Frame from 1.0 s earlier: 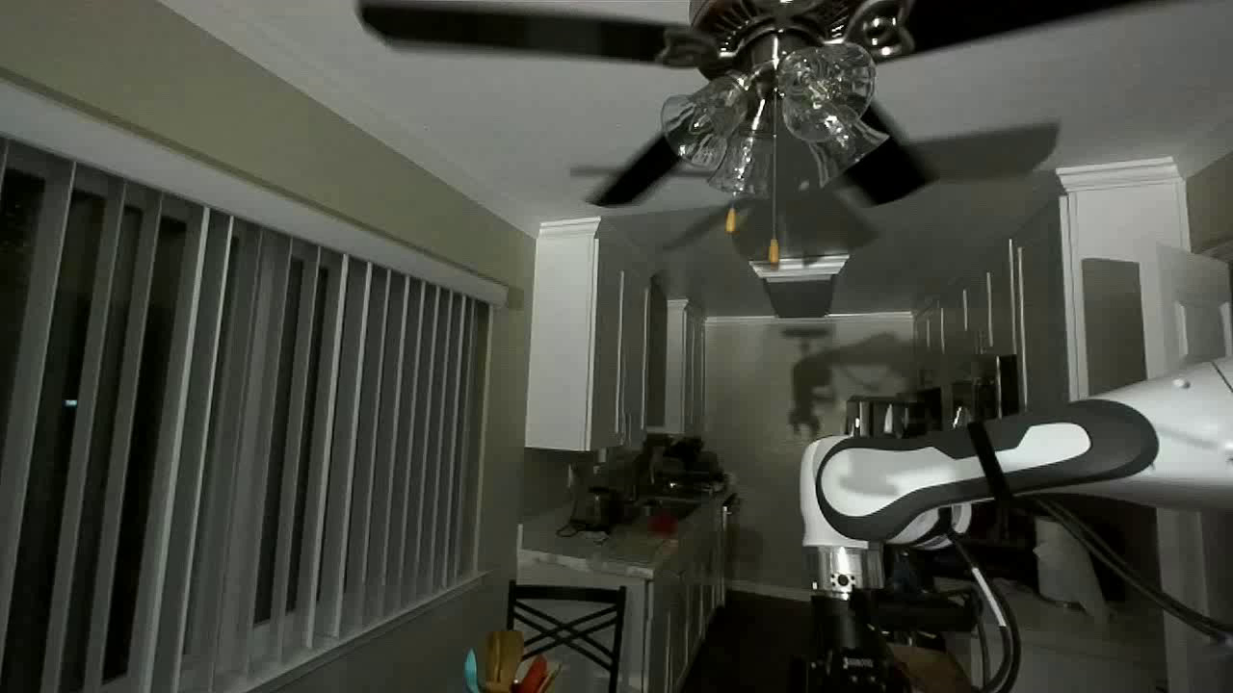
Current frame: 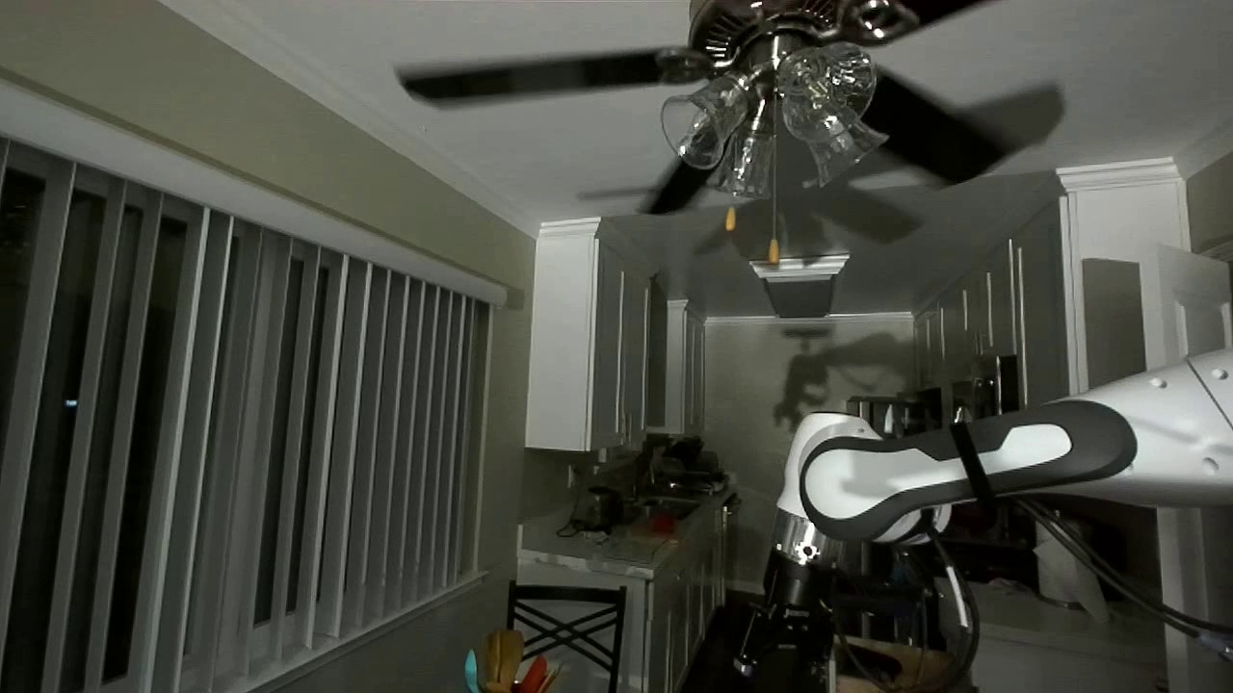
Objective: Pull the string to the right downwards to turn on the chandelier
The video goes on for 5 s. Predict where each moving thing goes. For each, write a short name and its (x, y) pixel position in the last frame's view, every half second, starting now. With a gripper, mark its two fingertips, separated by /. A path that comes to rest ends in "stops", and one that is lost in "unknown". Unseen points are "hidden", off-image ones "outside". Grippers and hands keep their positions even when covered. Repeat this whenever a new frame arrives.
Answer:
gripper: outside (747, 575)/(703, 576) (769, 459)/(728, 452) (772, 375)/(732, 362) (785, 336)/(742, 322) (800, 290)/(757, 276) (807, 238)/(762, 226) (790, 245)/(758, 239) (776, 241)/(768, 240) (779, 247)/(762, 245) (796, 239)/(755, 237)

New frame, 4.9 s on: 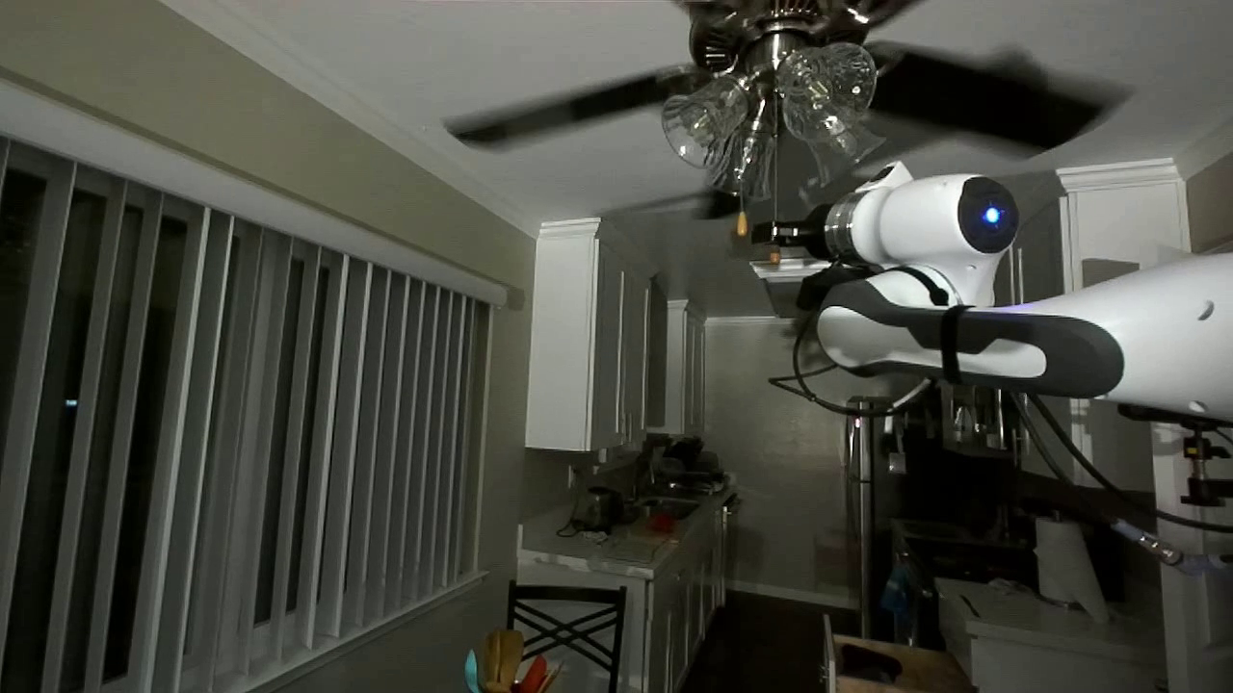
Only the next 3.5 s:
gripper: (795, 240)/(757, 237) (796, 236)/(751, 236) (781, 235)/(760, 235) (770, 234)/(767, 234) (772, 238)/(770, 238) (775, 245)/(773, 245) (778, 245)/(770, 246) (782, 270)/(751, 271)

